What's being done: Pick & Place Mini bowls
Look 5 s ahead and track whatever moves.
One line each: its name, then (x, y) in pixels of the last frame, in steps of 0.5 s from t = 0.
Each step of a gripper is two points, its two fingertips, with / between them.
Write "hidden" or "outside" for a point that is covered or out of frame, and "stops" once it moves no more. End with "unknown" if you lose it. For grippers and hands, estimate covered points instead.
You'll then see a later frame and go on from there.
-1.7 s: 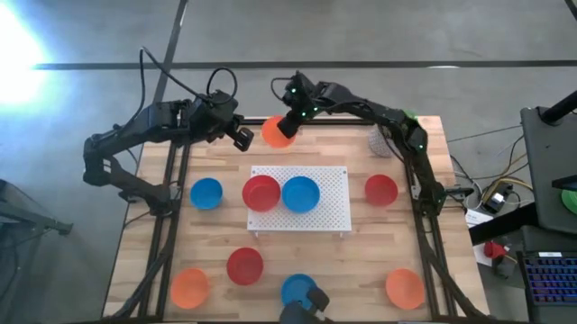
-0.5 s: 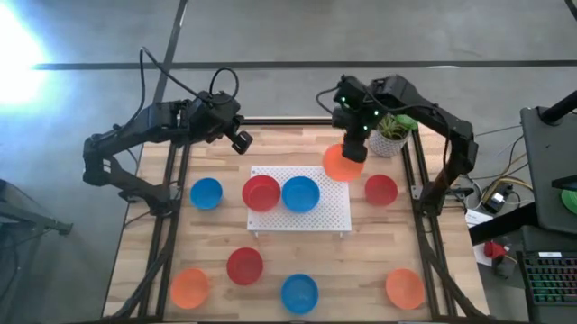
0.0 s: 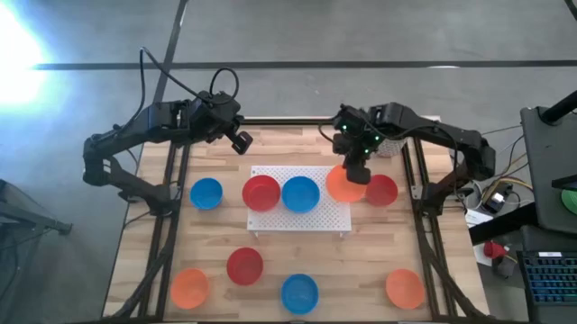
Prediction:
orange mini bowl: (346, 184) (343, 188) (340, 192) stops
robot's left gripper: (243, 118)/(243, 118) (244, 119)/(244, 119) (244, 119)/(244, 119) (244, 119)/(244, 119) (243, 120)/(243, 120) (223, 136)/(223, 136) (217, 162)/(217, 162) (206, 182)/(206, 182) (205, 189)/(210, 191) (208, 202)/(212, 205) (212, 205)/(216, 208)
robot's right gripper: (343, 168)/(343, 168) (339, 176)/(339, 176) (337, 177)/(337, 177) (333, 180)/(332, 175) (336, 176)/(335, 168) (339, 164)/(338, 157) (348, 158)/(347, 151) (353, 157)/(351, 149) stops

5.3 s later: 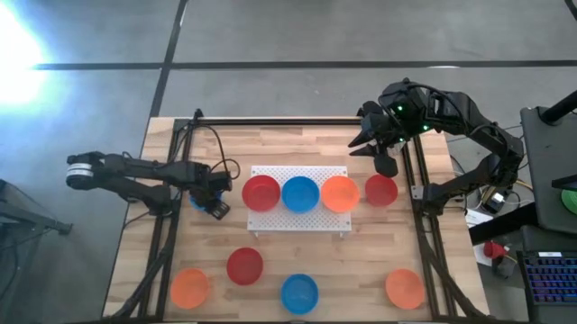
blue mini bowl: (206, 193) (203, 188) (206, 165) (235, 152) (274, 161) (297, 180) (299, 188) stops
robot's left gripper: (211, 207)/(214, 210) (214, 200)/(214, 200) (218, 174)/(219, 174) (243, 162)/(243, 162) (274, 183)/(274, 183) (292, 199)/(292, 199) (294, 207)/(294, 207) (291, 207)/(291, 207) (293, 205)/(292, 206) (293, 202)/(292, 207) (296, 200)/(295, 205)

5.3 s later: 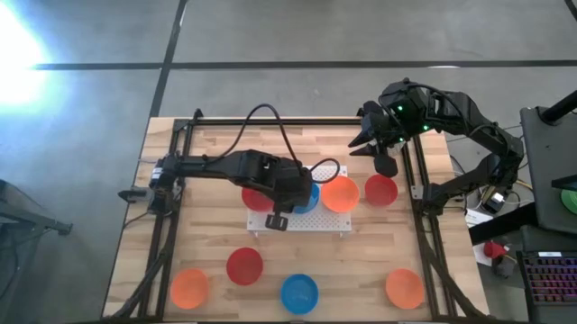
robot's left gripper: (296, 200)/(294, 205) (295, 204)/(294, 209) (295, 207)/(295, 207) (293, 206)/(292, 207) (295, 204)/(294, 208) (298, 201)/(298, 205) (296, 206)/(296, 206) (292, 208)/(292, 208) (290, 206)/(290, 206) (294, 195)/(294, 195) (271, 158)/(271, 158)
robot's right gripper: (350, 154)/(349, 148) (350, 154)/(349, 148) (350, 154)/(349, 148) (350, 154)/(349, 147) (350, 154)/(349, 147) (350, 154)/(349, 147) (350, 154)/(349, 147) (350, 154)/(349, 147) (350, 154)/(349, 147) (350, 154)/(349, 147) (363, 156)/(363, 150)

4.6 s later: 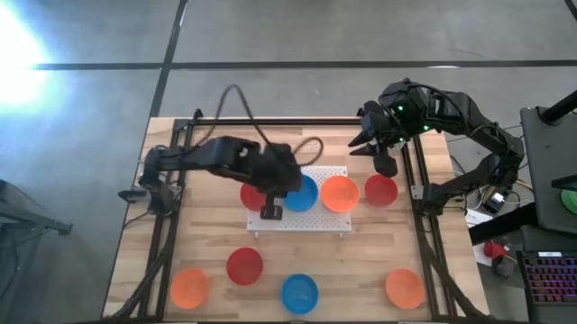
red mini bowl: (381, 190) (381, 190) (381, 190) (381, 190) (381, 190) (381, 190) (381, 190) (382, 190) (378, 181) (374, 154) (371, 122)
robot's left gripper: (292, 187)/(292, 187) (266, 153)/(266, 153) (249, 144)/(249, 144) (248, 144)/(248, 144) (247, 144)/(247, 144) (247, 144)/(247, 144) (247, 144)/(247, 144) (247, 144)/(247, 144) (247, 144)/(247, 144) (247, 144)/(247, 144) (247, 139)/(247, 141)
robot's right gripper: (351, 154)/(350, 147) (369, 156)/(369, 150) (382, 165)/(385, 161) (394, 178)/(399, 175) (389, 184)/(394, 182) (389, 177)/(394, 175) (388, 180)/(393, 178) (386, 182)/(390, 180) (387, 176)/(387, 175) (391, 152)/(391, 152) (384, 115)/(384, 115)

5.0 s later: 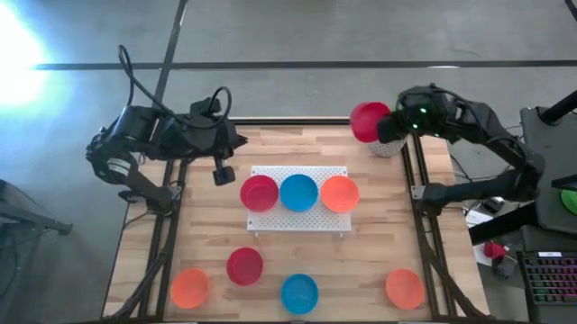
red mini bowl: (371, 122) (330, 103) (304, 104) (300, 105) (300, 104) (300, 102) (297, 102) (288, 109) (279, 116) (270, 128) (262, 160)
robot's left gripper: (247, 139)/(247, 141) (252, 115)/(257, 124) (269, 108)/(274, 117) (281, 102)/(287, 111) (279, 95)/(285, 103) (279, 95)/(283, 100) (280, 94)/(280, 94) (282, 96)/(282, 96) (279, 94)/(279, 94) (253, 111)/(253, 111) (254, 154)/(254, 154)
robot's right gripper: (384, 115)/(384, 115) (344, 91)/(344, 91) (319, 91)/(319, 91) (315, 92)/(315, 92) (315, 92)/(315, 92) (315, 92)/(315, 92) (315, 92)/(316, 92) (310, 99)/(317, 90) (318, 103)/(326, 90) (333, 110)/(340, 96) (338, 109)/(345, 95)

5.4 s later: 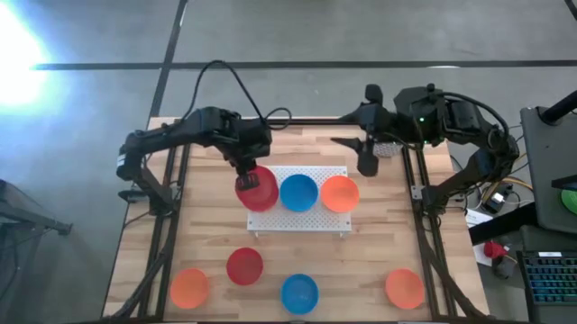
robot's left gripper: (253, 169)/(253, 169) (255, 175)/(255, 175) (257, 175)/(257, 175) (256, 173)/(257, 175) (258, 168)/(259, 174) (256, 170)/(257, 172) (256, 170)/(256, 170) (252, 175)/(252, 175) (255, 166)/(255, 166) (241, 164)/(241, 164) (236, 167)/(236, 167)
robot's right gripper: (332, 138)/(335, 123) (334, 144)/(335, 129) (334, 144)/(335, 129) (334, 144)/(335, 129) (334, 144)/(335, 129) (334, 144)/(335, 129) (334, 144)/(335, 129) (334, 144)/(335, 129) (334, 145)/(335, 130) (348, 156)/(349, 143) (372, 200)/(373, 189)

